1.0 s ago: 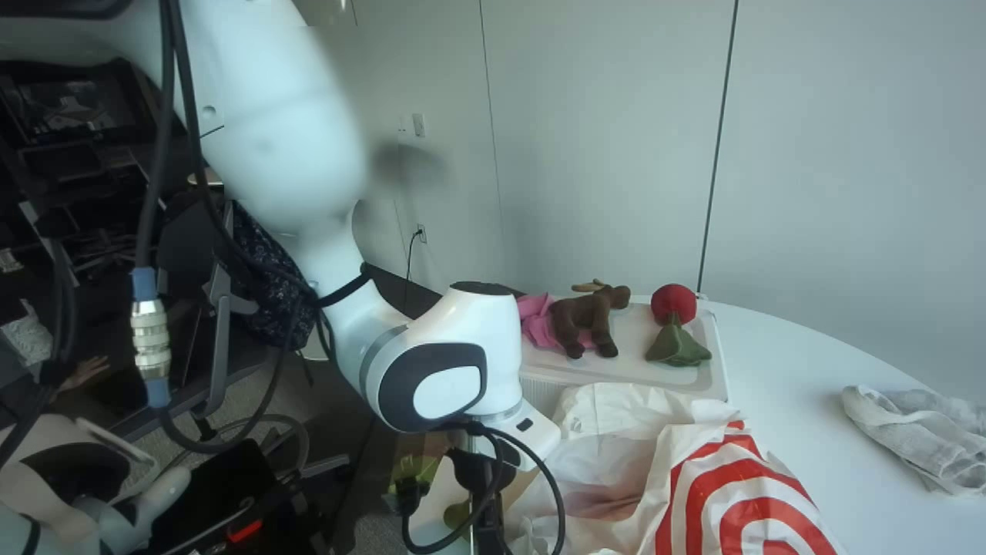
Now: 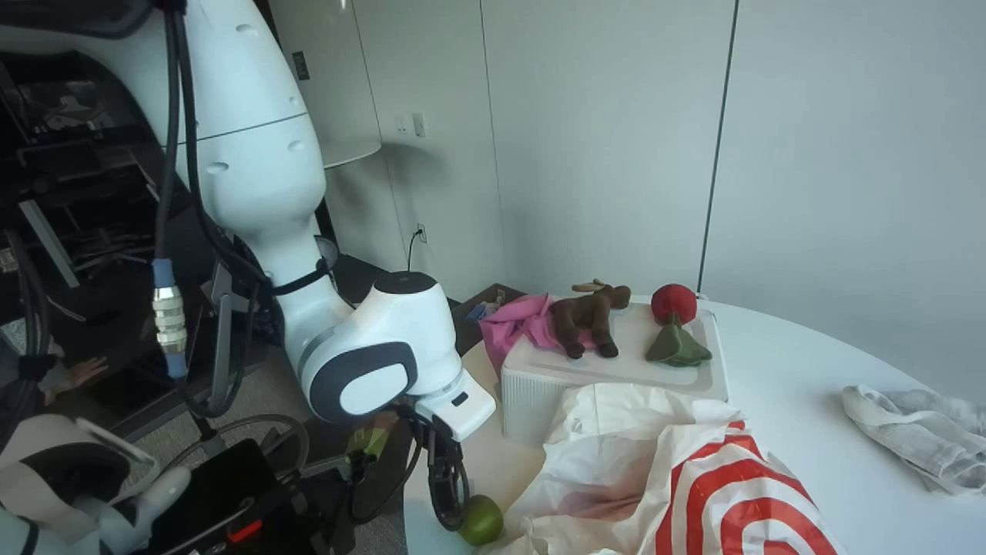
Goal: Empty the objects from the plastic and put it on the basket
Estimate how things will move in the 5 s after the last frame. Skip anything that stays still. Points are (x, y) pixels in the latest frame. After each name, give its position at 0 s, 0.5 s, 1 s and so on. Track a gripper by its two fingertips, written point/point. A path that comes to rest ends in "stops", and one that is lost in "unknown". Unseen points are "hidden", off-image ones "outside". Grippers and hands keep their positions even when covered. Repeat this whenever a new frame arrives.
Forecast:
green lime: (479, 520) (479, 519) (482, 515) (489, 505) (521, 420) (553, 330) (582, 282) (622, 310) (636, 346) (634, 353) (633, 360)
gripper: (452, 511)/(454, 460) (472, 529)/(472, 475) (480, 539)/(479, 493) (488, 531)/(487, 490) (529, 445)/(522, 408) (563, 347)/(550, 316) (591, 298)/(572, 273) (641, 318)/(615, 289) (673, 329)/(644, 296) (731, 397)/(692, 355) (715, 506)/(667, 455)

